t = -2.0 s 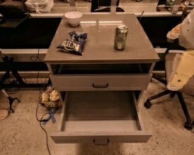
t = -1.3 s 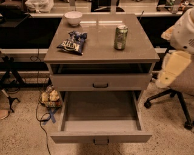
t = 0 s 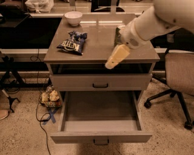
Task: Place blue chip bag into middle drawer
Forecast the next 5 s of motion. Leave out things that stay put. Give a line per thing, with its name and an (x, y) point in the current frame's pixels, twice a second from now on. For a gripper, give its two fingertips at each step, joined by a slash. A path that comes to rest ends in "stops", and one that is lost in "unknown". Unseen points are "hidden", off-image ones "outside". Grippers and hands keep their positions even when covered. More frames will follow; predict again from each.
blue chip bag: (73, 43) (73, 43) (73, 43) (73, 43) (73, 43) (72, 43) (70, 43) (72, 40) (73, 39) (74, 36) (75, 31)
robot gripper: (108, 67)/(120, 31) (92, 61)/(105, 31) (80, 57)/(92, 32) (79, 57)/(90, 33) (70, 58)/(82, 36) (68, 53)/(78, 36) (65, 48)/(75, 37) (70, 41)/(74, 38) (73, 38)/(75, 36) (74, 33)/(75, 32) (75, 27)/(76, 25)

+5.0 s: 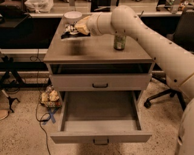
blue chip bag: (75, 31) (75, 30) (77, 33) (79, 37) (82, 44) (89, 46) (96, 48) (108, 58) (118, 75) (115, 84) (113, 92)
robot gripper: (75, 27)/(76, 25) (74, 25)/(75, 23) (77, 28)/(78, 25) (81, 32)/(81, 29) (85, 39)/(86, 36) (93, 41)/(93, 38) (101, 43)/(101, 40) (112, 52)/(113, 48) (122, 71)/(123, 68) (119, 79)/(119, 76) (115, 87)/(116, 84)

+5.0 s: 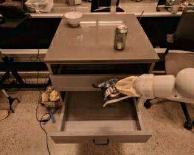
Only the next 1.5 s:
blue chip bag: (113, 92) (107, 99) (103, 107) (102, 112)
robot gripper: (115, 87)/(116, 84) (108, 94)/(109, 92) (103, 103)/(104, 101) (101, 107)/(102, 105)

